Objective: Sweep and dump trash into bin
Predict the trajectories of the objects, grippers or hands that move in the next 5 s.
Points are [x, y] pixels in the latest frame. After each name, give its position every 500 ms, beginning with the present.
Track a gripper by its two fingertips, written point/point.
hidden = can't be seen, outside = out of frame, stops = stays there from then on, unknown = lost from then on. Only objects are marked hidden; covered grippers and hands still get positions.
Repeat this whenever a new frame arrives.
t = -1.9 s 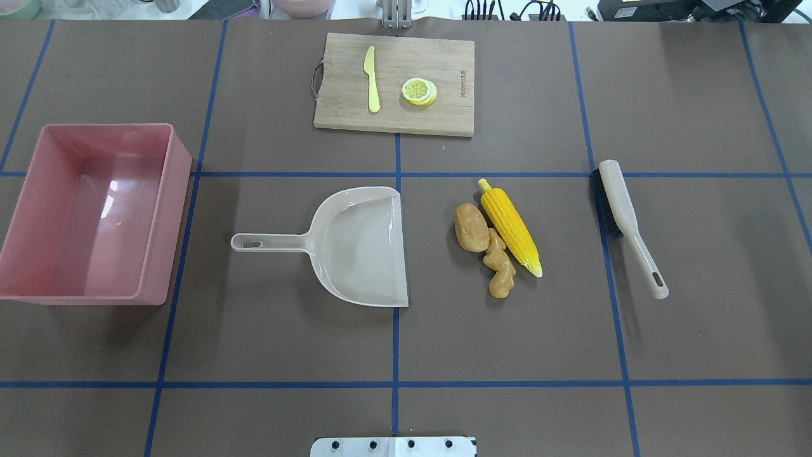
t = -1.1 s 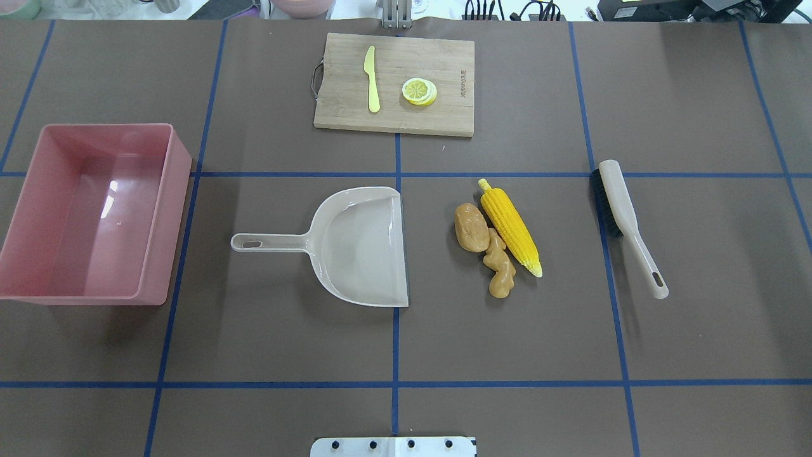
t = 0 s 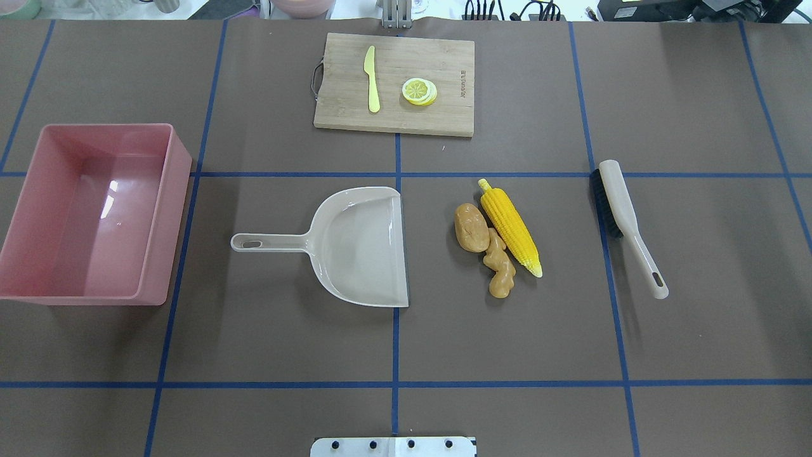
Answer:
robot's left gripper: outside outside outside outside outside [72, 98]/[96, 136] [153, 131]/[170, 175] [226, 175]/[235, 224] [272, 212]/[275, 261] [287, 221]/[288, 269] [281, 217]/[282, 264]
robot's right gripper: outside [799, 217]/outside [707, 226]/[757, 223] [659, 238]/[709, 237] [642, 249]/[693, 247] [626, 271]/[677, 268] [628, 275]/[677, 270] [636, 278]/[669, 274] [641, 279]/[667, 276] [643, 279]/[660, 277] [643, 271]/[658, 270]

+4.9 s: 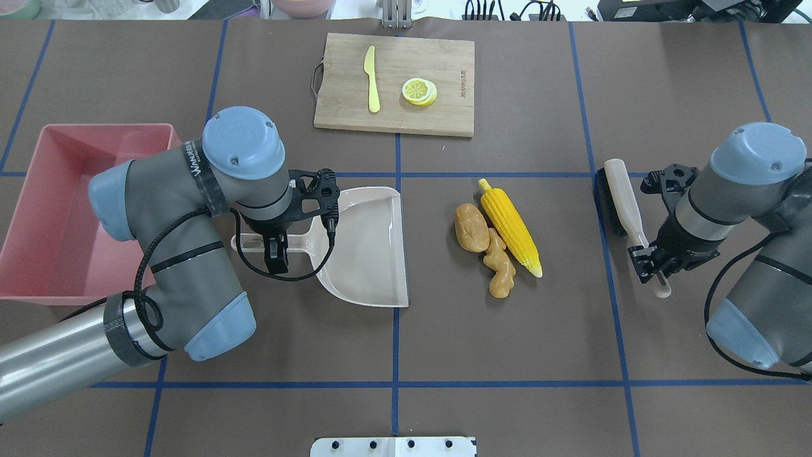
white dustpan: [348, 245] [348, 245] [348, 245] [346, 241] [346, 229] [363, 231] [381, 233] [396, 235] stops
white hand brush with black bristles: [629, 218] [637, 194] [646, 181] [653, 167] [656, 156] [650, 164] [643, 171] [632, 180] [594, 192] [548, 221] [574, 244]
robot's left gripper: [283, 217]/[284, 264] [276, 220]/[276, 266] [274, 225]/[274, 265] [274, 237]/[274, 254] [267, 228]/[267, 246] [298, 226]/[299, 243] [315, 232]/[315, 249] stops
robot's right gripper: [643, 275]/[657, 273] [650, 248]/[665, 246] [661, 240]/[675, 237] [677, 229]/[691, 227] [672, 219]/[686, 219] [651, 218]/[665, 218] [653, 242]/[665, 242] [655, 249]/[665, 250] [589, 263]/[598, 265] [562, 288]/[571, 290] [595, 312]/[603, 313]

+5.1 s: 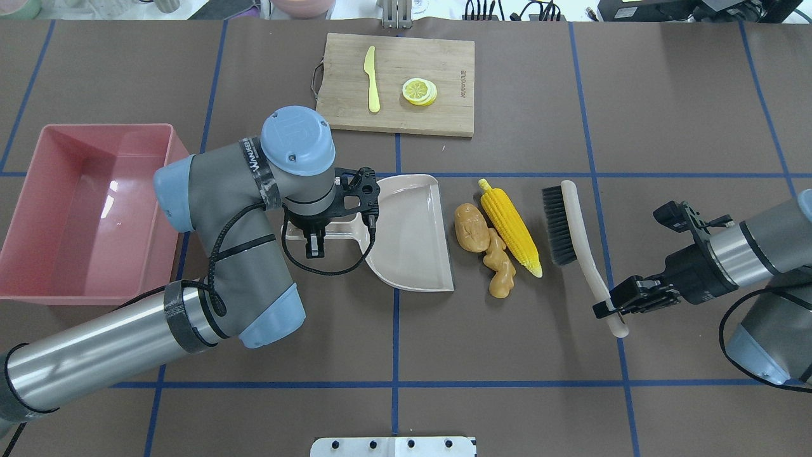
white hand brush with black bristles: [577, 246] [581, 278] [569, 295] [547, 302] [536, 295] [545, 269] [558, 235] [528, 223] [500, 237] [472, 248] [446, 245]
yellow corn cob: [510, 227] [510, 227] [507, 228] [502, 228] [498, 227] [494, 225] [494, 225] [490, 224] [463, 223] [435, 224] [409, 225]
brown potato: [471, 227] [471, 227] [467, 227] [459, 225] [455, 222] [452, 219] [452, 218] [452, 218] [425, 216] [397, 217] [375, 227]
ginger root: [499, 264] [499, 264] [493, 265] [471, 264] [467, 263] [465, 263] [464, 263] [464, 263] [455, 270] [443, 276] [430, 271]
robot's right gripper: [598, 316]/[606, 317] [605, 349]/[613, 349] [594, 366]/[602, 366] [570, 369]/[578, 369] [551, 362]/[559, 362] [565, 330]/[573, 331] [565, 298]/[574, 301] [526, 286]/[536, 290] [497, 307]/[507, 310] [459, 314]/[470, 316] [429, 312]/[441, 315]

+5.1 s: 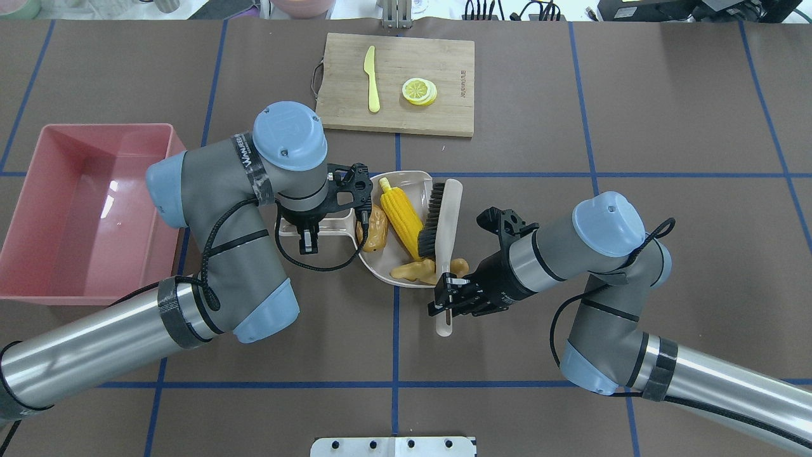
white dustpan: [388, 228] [387, 228] [384, 227] [376, 227] [374, 231] [375, 235] [382, 247] [384, 255] [383, 261] [382, 268] [381, 275]
white hand brush with black bristles: [443, 245] [457, 227] [491, 224] [520, 252] [507, 292] [498, 323] [492, 358] [486, 369] [482, 367] [468, 356] [453, 346]
yellow corn cob: [406, 225] [405, 228] [403, 230] [395, 231] [395, 234] [395, 238] [403, 251] [404, 259] [403, 264] [402, 272] [400, 278]
brown potato: [373, 228] [372, 229] [370, 230] [362, 229] [361, 231] [361, 235] [368, 247] [369, 253] [368, 258] [366, 265] [364, 272]
ginger root: [429, 270] [442, 288] [447, 294] [447, 294] [447, 294] [447, 295] [452, 298] [453, 298] [453, 298] [449, 294] [444, 289]
robot's left gripper: [314, 228]/[315, 244] [314, 227]/[314, 244] [313, 227]/[314, 244] [304, 224]/[304, 240] [303, 224]/[302, 241] [304, 226]/[303, 243] [311, 236]/[309, 253] [312, 245]/[311, 262] [311, 249]/[309, 266] [309, 258]/[307, 275] [307, 261]/[304, 278]
robot's right gripper: [429, 312]/[441, 315] [436, 301]/[449, 305] [481, 277]/[493, 283] [499, 313]/[512, 321] [468, 351]/[481, 362] [451, 405]/[464, 416] [450, 431]/[464, 442] [445, 438]/[459, 448] [444, 433]/[458, 441] [426, 421]/[440, 429] [422, 412]/[435, 419]

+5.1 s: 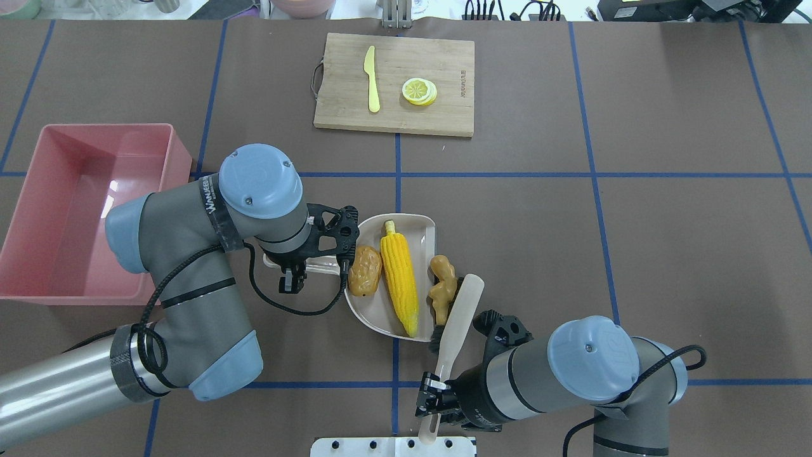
white dustpan: [381, 275] [381, 275] [381, 276] [381, 277] [382, 277] [382, 280] [383, 280] [385, 278] [389, 274] [396, 262] [403, 246]
white hand brush with black bristles: [452, 345] [439, 342] [433, 338] [434, 328] [439, 323] [444, 316] [467, 283] [499, 240] [558, 224] [637, 227] [681, 226]
yellow corn cob: [400, 278] [399, 279] [398, 279] [399, 280] [399, 281] [398, 282] [400, 282] [403, 280] [408, 276] [417, 265] [424, 249]
brown potato: [364, 272] [363, 272] [363, 272] [363, 273] [364, 273] [363, 275] [365, 275] [369, 273] [373, 270] [380, 261] [385, 249]
ginger root: [443, 288] [433, 271] [425, 261] [425, 255] [426, 257] [426, 260] [428, 259] [430, 257] [435, 252] [442, 239] [447, 220]
robot's left gripper: [307, 261]/[304, 278] [307, 261]/[304, 278] [306, 261]/[303, 279] [306, 261]/[303, 279] [307, 262]/[304, 279] [306, 265]/[303, 282] [308, 265]/[305, 282] [313, 263]/[311, 281] [318, 261]/[316, 279] [323, 259]/[322, 277] [327, 251]/[327, 270]
robot's right gripper: [421, 412]/[435, 419] [414, 411]/[428, 416] [407, 407]/[421, 412] [413, 397]/[427, 402] [417, 391]/[431, 396] [422, 386]/[437, 390] [442, 365]/[457, 370] [500, 300]/[516, 303] [584, 292]/[599, 291] [652, 296]/[667, 295] [706, 293]/[721, 292]

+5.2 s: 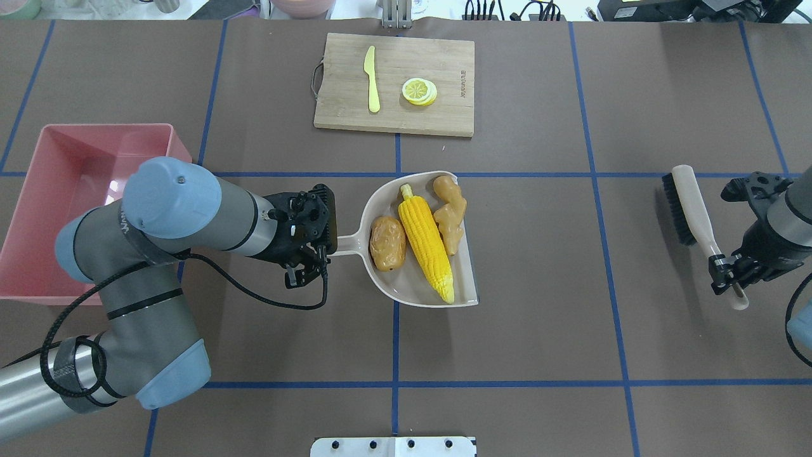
white dustpan: [406, 240] [397, 204] [326, 139] [243, 96] [159, 84] [95, 117] [31, 149] [19, 180] [8, 211] [0, 241] [0, 256]
yellow corn cob: [426, 242] [416, 206] [347, 141] [264, 97] [182, 83] [112, 116] [41, 148] [30, 180] [18, 211] [13, 239] [20, 248]
brown potato: [387, 244] [375, 212] [306, 152] [224, 111] [142, 103] [74, 139] [7, 176] [4, 205] [2, 234] [0, 258] [0, 263]
ginger root: [449, 213] [436, 173] [366, 105] [286, 62] [204, 50] [136, 82] [68, 114] [58, 145] [49, 175] [66, 209] [118, 232]
robot's left gripper: [328, 244]/[329, 262] [302, 210]/[306, 229] [249, 169]/[254, 189] [168, 125]/[174, 145] [81, 115]/[90, 135] [17, 140]/[26, 159] outside outside outside outside outside
robot's right gripper: [720, 289]/[735, 288] [726, 286]/[741, 285] [716, 280]/[730, 280] [707, 279]/[734, 277] [697, 270]/[746, 268] [717, 224]/[767, 223] [809, 198]/outside outside outside outside outside

